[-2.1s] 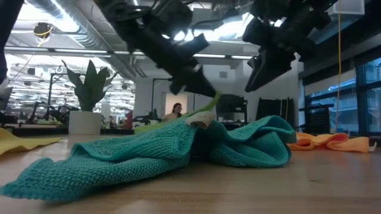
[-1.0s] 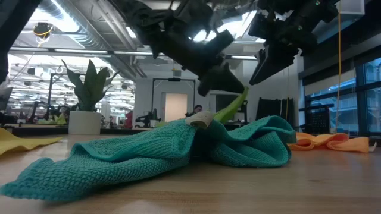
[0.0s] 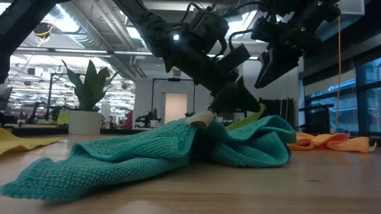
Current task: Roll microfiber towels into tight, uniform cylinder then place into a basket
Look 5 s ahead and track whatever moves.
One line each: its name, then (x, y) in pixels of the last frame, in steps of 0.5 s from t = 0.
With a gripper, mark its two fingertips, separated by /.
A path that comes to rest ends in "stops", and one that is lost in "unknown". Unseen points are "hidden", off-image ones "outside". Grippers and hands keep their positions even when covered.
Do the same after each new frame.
green microfiber towel: (210, 128) hidden hidden hidden (174, 137) stops
robot's left gripper: (260, 106)/(261, 109) (254, 105)/(256, 108) (240, 113)/(241, 117) (192, 140)/(192, 142) (142, 143)/(139, 144) (152, 109)/(150, 110) (139, 61)/(138, 60) (133, 49)/(131, 48) (129, 51)/(127, 50) stops
robot's right gripper: (259, 87)/(255, 88) (259, 87)/(255, 88) (259, 87)/(256, 88) (260, 87)/(256, 88) (259, 87)/(256, 88) (253, 83)/(250, 84) (220, 72)/(219, 75) (193, 105)/(194, 108) (190, 118)/(193, 122) (190, 125)/(193, 129) (194, 134)/(197, 138)

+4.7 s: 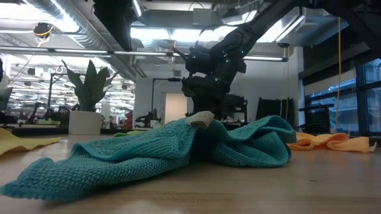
robot's left gripper: (129, 51)/(127, 50) (129, 51)/(127, 50) (129, 51)/(127, 50) (129, 51)/(127, 50) (129, 51)/(127, 50) (129, 51)/(127, 50) (129, 51)/(127, 50) (129, 51)/(127, 50) (129, 51)/(127, 50) (126, 49)/(124, 48) (124, 84)/(123, 84)
robot's right gripper: (191, 130)/(194, 133) (193, 133)/(196, 137) (182, 125)/(184, 130) (181, 124)/(183, 128) (181, 124)/(183, 128) (180, 125)/(181, 127) (181, 126)/(183, 129) (182, 127)/(184, 129) (182, 124)/(184, 127) (181, 110)/(182, 113) (202, 117)/(198, 121)

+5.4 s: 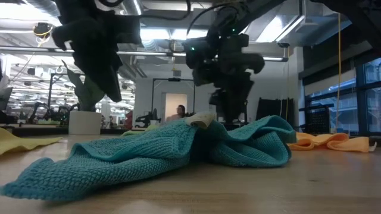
robot's left gripper: (119, 101)/(117, 100) (97, 93)/(95, 91) (106, 87)/(104, 86) (118, 105)/(116, 106) (122, 112)/(121, 114) (126, 118)/(125, 121) (126, 137)/(121, 142) (120, 137)/(112, 143) (125, 138)/(118, 144) (125, 144)/(118, 149) (120, 152)/(119, 153)
robot's right gripper: (236, 118)/(229, 125) (238, 125)/(234, 128) (234, 95)/(231, 95) (240, 93)/(235, 93) (234, 90)/(230, 92) (234, 90)/(230, 92) (234, 90)/(230, 92) (233, 90)/(230, 91) stops

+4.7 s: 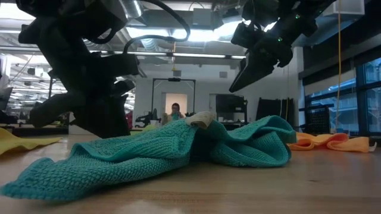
green microfiber towel: (174, 134) (174, 134) (169, 134) (164, 134) (158, 131) stops
teal microfiber towel: (161, 153) (161, 153) (161, 153) (161, 153) (161, 153) (161, 153) (161, 153) (161, 153) (161, 153) (152, 158) (152, 158)
robot's left gripper: (126, 147)/(121, 153) (116, 153)/(116, 153) (99, 149)/(99, 149) (114, 138)/(114, 138) (125, 128)/(125, 128) (120, 130)/(120, 130) stops
robot's right gripper: (233, 90)/(230, 91) (230, 87)/(226, 88) (239, 93)/(227, 91) (221, 110)/(209, 104) (217, 119)/(206, 112) (222, 126)/(209, 118) (222, 146)/(209, 136) (219, 142)/(205, 130) (218, 136)/(203, 123) (220, 143)/(203, 130) (213, 142)/(201, 132)

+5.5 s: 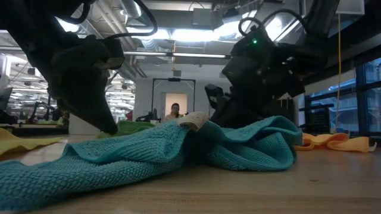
green microfiber towel: (157, 134) (157, 126) (156, 126) (157, 131) (159, 134) stops
robot's left gripper: (115, 133)/(115, 133) (124, 112)/(124, 112) (103, 121)/(103, 121) (105, 132)/(105, 132) (105, 135)/(105, 135) (105, 134)/(105, 134) (107, 133)/(109, 133) (106, 131)/(112, 131) (102, 123)/(108, 122) (104, 108)/(105, 108) (121, 110)/(120, 111)
robot's right gripper: (203, 135)/(202, 134) (203, 117)/(203, 117) (200, 118)/(200, 118) (200, 124)/(200, 124) (200, 132)/(200, 132) (200, 133)/(200, 133) (200, 133)/(199, 133) (197, 130)/(196, 129) (192, 125)/(191, 124) (208, 128)/(201, 124) (204, 136)/(194, 129)

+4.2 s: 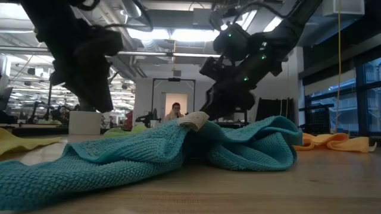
robot's left gripper: (105, 112)/(110, 111) (108, 105)/(109, 104) (123, 124)/(121, 127) (124, 131)/(122, 135) (123, 131)/(122, 135) (124, 131)/(122, 135) (125, 132)/(125, 135) (135, 128)/(134, 132) (125, 142)/(124, 148) (124, 146)/(123, 150) (122, 149)/(122, 149)
robot's right gripper: (195, 124)/(194, 122) (212, 131)/(202, 125) (201, 136)/(193, 128) (197, 146)/(190, 137) (196, 144)/(190, 134) (195, 143)/(193, 140) stops

